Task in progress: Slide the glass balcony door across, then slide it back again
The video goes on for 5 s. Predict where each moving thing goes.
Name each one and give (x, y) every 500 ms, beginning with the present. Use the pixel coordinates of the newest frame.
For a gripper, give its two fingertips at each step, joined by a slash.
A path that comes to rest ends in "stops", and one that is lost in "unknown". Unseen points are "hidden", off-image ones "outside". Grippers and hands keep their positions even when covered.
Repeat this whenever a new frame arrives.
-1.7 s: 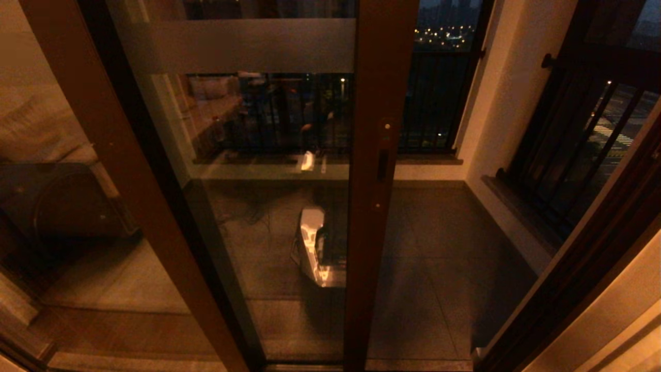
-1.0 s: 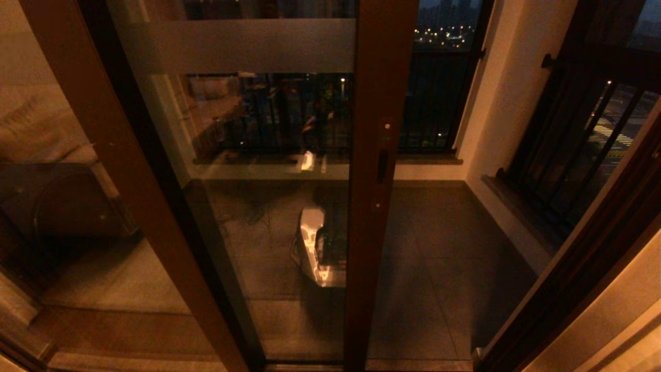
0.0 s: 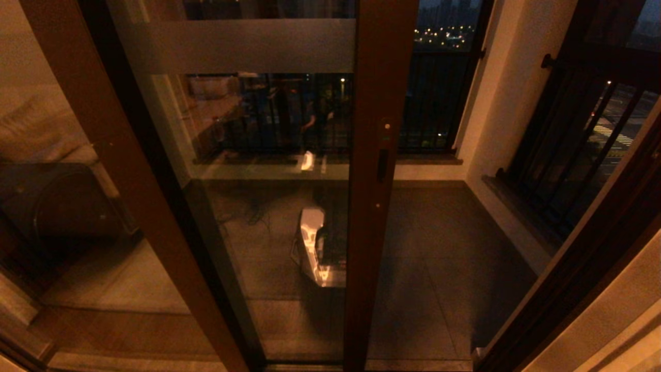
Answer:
robot's right gripper: outside (593, 184)/(594, 184) (461, 180)/(463, 179) (436, 155)/(438, 155) (410, 164)/(412, 164) (390, 159)/(392, 159) (385, 164)/(387, 164) (394, 161)/(395, 160) (394, 160)/(395, 159) (391, 157)/(393, 157) (402, 157)/(404, 157)

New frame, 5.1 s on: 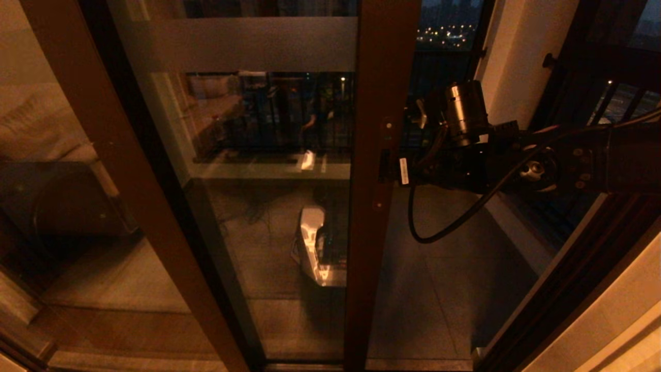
sliding glass door: (225, 170) (226, 170) (228, 170) (233, 171) (240, 172) (247, 171) (249, 170) (253, 170) (259, 170) (263, 170) (267, 170)
robot's right gripper: (404, 156)/(406, 156) (409, 155)/(411, 155) (416, 153)/(418, 153) (421, 153)/(423, 153) (434, 154)/(435, 154) (445, 153)/(446, 153) (452, 154)/(454, 154) (455, 157)/(457, 157) (459, 161)/(461, 160) (468, 160)/(470, 160) (476, 160)/(478, 160)

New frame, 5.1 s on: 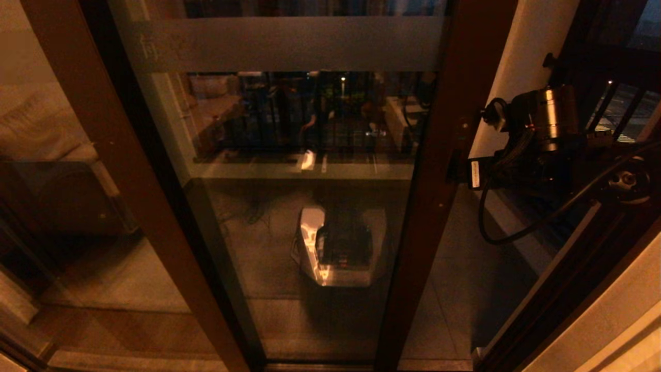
sliding glass door: (268, 170) (270, 170) (273, 170) (277, 170) (282, 170) (288, 170) (293, 170) (293, 170) (296, 170) (300, 170) (310, 170)
robot's right gripper: (477, 160)/(479, 160) (483, 159)/(484, 159) (487, 160)/(489, 160) (493, 161)/(494, 161) (501, 161)/(503, 161) (505, 163)/(507, 163) (511, 165)/(513, 165) (516, 163)/(518, 163) (524, 164)/(526, 164) (530, 164)/(532, 164) (536, 165)/(538, 165)

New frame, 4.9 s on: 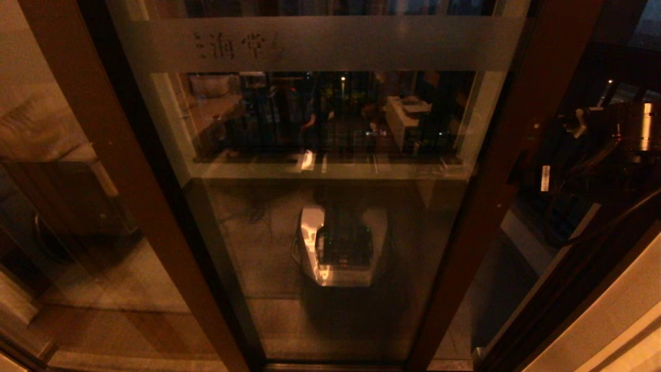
sliding glass door: (308, 170) (315, 170) (316, 170) (319, 170) (324, 170) (330, 171) (337, 171) (339, 172) (340, 172) (345, 172) (352, 171)
robot's right gripper: (535, 165)/(537, 165) (542, 166)/(544, 166) (552, 166)/(554, 166) (559, 167)/(561, 167) (566, 166)/(568, 166) (573, 166)/(575, 166) (578, 166)/(580, 166) (586, 168)/(588, 168) (593, 171)/(595, 171) (601, 169)/(603, 169) (609, 170)/(611, 170)

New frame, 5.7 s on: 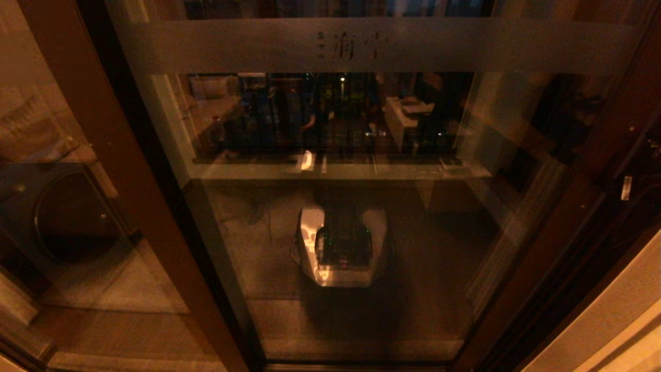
robot's right gripper: (612, 174)/(614, 174) (617, 173)/(619, 173) (619, 174)/(621, 174) (621, 171)/(624, 171) (630, 166)/(632, 166) (648, 184)/(650, 184) (642, 170)/(645, 170) (618, 169)/(621, 169) (607, 163)/(610, 163) (601, 163)/(603, 163) (600, 163)/(603, 163)

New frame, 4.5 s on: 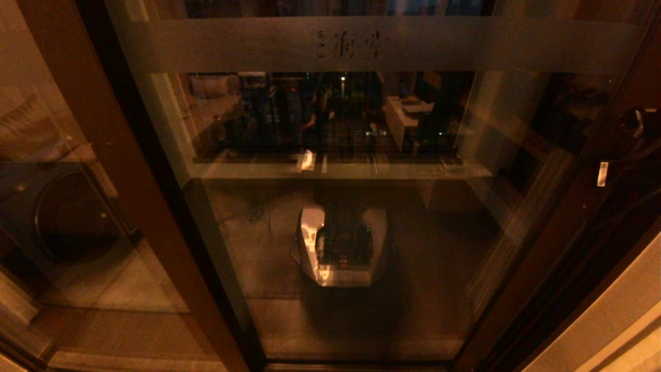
sliding glass door: (362, 170) (363, 171) (366, 172) (374, 172) (386, 172) (391, 172) stops
robot's right gripper: (601, 163)/(603, 163) (600, 163)/(603, 163) (604, 163)/(606, 163) (614, 163)/(616, 163) (628, 161)/(630, 161) (631, 163)/(634, 163) outside outside outside outside outside

